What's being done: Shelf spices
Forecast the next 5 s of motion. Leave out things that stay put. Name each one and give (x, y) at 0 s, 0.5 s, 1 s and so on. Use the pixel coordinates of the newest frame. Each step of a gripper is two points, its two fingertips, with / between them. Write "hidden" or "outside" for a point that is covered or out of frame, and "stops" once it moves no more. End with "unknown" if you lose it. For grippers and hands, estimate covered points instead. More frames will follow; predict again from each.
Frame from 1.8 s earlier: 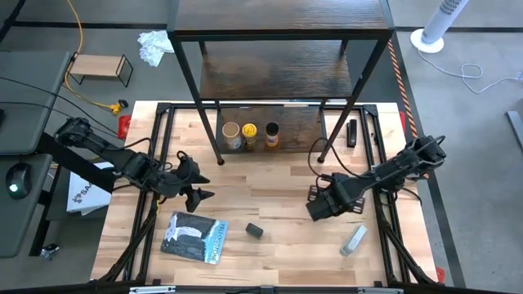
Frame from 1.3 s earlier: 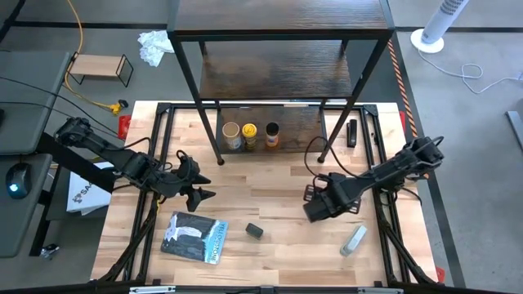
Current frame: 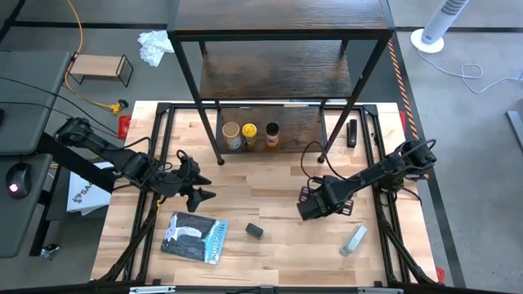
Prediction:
red-lidded spice container: hidden hidden (295, 153) (291, 139) (291, 134) stops
robot's left gripper: (212, 183)/(216, 195) (212, 182)/(216, 194) (212, 180)/(217, 191) (212, 180)/(217, 191) (212, 180)/(217, 190) (213, 193)/(216, 204) (213, 233)/(210, 250) (233, 228)/(229, 246) (230, 222)/(231, 239) (231, 219)/(233, 237) (231, 213)/(234, 230)
robot's right gripper: (315, 200)/(330, 204) (301, 193)/(311, 195) (287, 146)/(298, 145) (286, 134)/(298, 134) (284, 131)/(299, 128) (286, 150)/(301, 141) (280, 216)/(290, 203) (258, 238)/(266, 223) (253, 242)/(259, 226) (250, 234)/(256, 222) (264, 212)/(268, 206)

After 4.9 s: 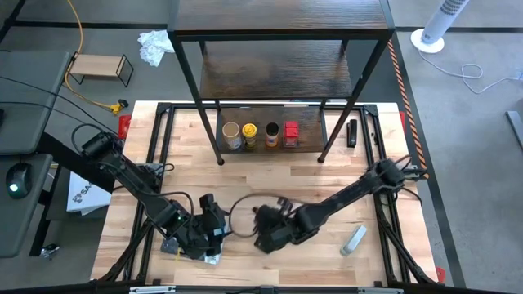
robot's left gripper: (230, 215)/(233, 232) (236, 205)/(239, 221) (219, 160)/(224, 177) (211, 155)/(215, 172) (212, 158)/(215, 175) (212, 161)/(214, 179) (195, 179)/(195, 194) (182, 151)/(182, 151) (179, 137)/(179, 137) (174, 121)/(174, 121) (191, 129)/(191, 129)
robot's right gripper: (258, 225)/(261, 219) (297, 168)/(304, 165) (302, 135)/(308, 134) (305, 128)/(312, 128) (300, 128)/(311, 128) (307, 131)/(319, 130) (303, 164)/(314, 161) (325, 171)/(325, 171) (346, 158)/(346, 158) (357, 120)/(357, 120) (346, 118)/(346, 118)

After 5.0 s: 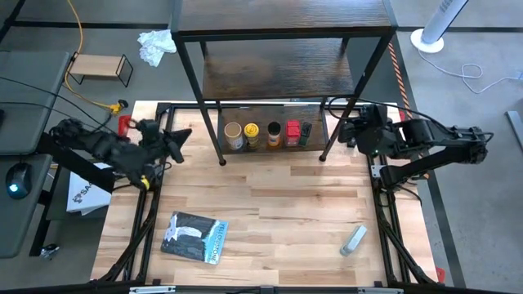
red-lidded spice container: (293, 133) (287, 133) (282, 134) (280, 138) (276, 147) (270, 154) stops
small black spice container: (305, 135) (299, 135) (295, 136) (293, 139) (290, 148) (284, 156) stops
dark wooden three-tier shelf: (279, 69) (271, 70) (268, 70) (265, 72) (258, 78) (249, 82) (249, 82) (249, 82) (251, 83) stops
robot's left gripper: (191, 129)/(191, 129) (193, 110)/(193, 110) (193, 99)/(193, 99) (199, 103)/(199, 103) (194, 121)/(194, 121) (171, 121)/(171, 121) (181, 159)/(181, 159) (188, 170)/(188, 170) (201, 182)/(201, 182) (208, 181)/(208, 181) (209, 176)/(209, 176)
robot's right gripper: (346, 118)/(346, 118) (340, 119)/(340, 119) (329, 127)/(329, 127) (330, 128)/(330, 128) (327, 142)/(327, 142) (339, 139)/(339, 139) (353, 111)/(353, 111) (353, 110)/(353, 110) (356, 113)/(356, 113) (360, 115)/(360, 115) (333, 148)/(333, 148)

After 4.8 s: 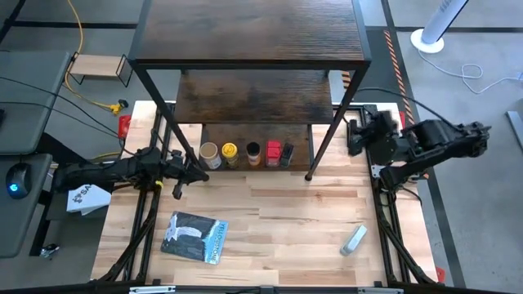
robot's right gripper: (351, 127)/(351, 127) (322, 166)/(322, 166) (320, 175)/(320, 175) (322, 167)/(322, 167) (323, 169)/(323, 169) (332, 145)/(332, 145) (330, 154)/(330, 154) (328, 164)/(328, 164) stops

